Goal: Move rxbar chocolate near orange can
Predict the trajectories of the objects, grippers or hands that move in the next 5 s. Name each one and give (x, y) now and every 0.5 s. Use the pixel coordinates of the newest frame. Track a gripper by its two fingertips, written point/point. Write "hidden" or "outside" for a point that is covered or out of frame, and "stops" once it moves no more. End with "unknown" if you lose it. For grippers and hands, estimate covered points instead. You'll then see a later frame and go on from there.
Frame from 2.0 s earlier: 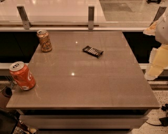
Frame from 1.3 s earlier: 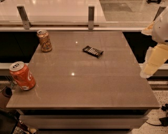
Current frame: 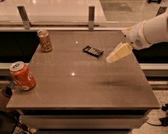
robot gripper with yellow fingers: (108, 61)/(122, 31) (99, 57)/(115, 32) (95, 57)/(111, 35) (92, 59)/(108, 39) (87, 62)/(101, 42) (87, 62)/(100, 42) (87, 61)/(101, 42) (87, 60)/(101, 43) (87, 59)/(99, 44) (87, 57)/(98, 44) (87, 55)/(96, 44)

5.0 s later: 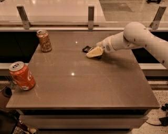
black rxbar chocolate bar: (93, 52) (94, 51) (95, 49) (96, 48) (95, 45) (94, 42) (90, 40) (84, 38) (80, 36) (76, 35) (69, 37)
robot gripper with yellow fingers: (87, 55)/(96, 44) (89, 53)/(96, 45) (91, 51)/(95, 45) (92, 49)/(95, 44) (91, 46)/(94, 41) (90, 44)/(93, 39) (86, 41)/(88, 37) (79, 40)/(82, 35) (75, 37)/(78, 33) (71, 36)/(74, 32) (64, 38)/(67, 33)

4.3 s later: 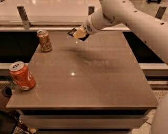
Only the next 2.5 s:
black rxbar chocolate bar: (78, 35) (71, 36) (64, 38) (60, 41) (62, 45) (62, 45)
robot gripper with yellow fingers: (74, 36)/(77, 31) (67, 37)/(69, 33) (59, 39)/(62, 35) (56, 42)/(58, 37) (57, 46)/(60, 42) (57, 46)/(60, 42)

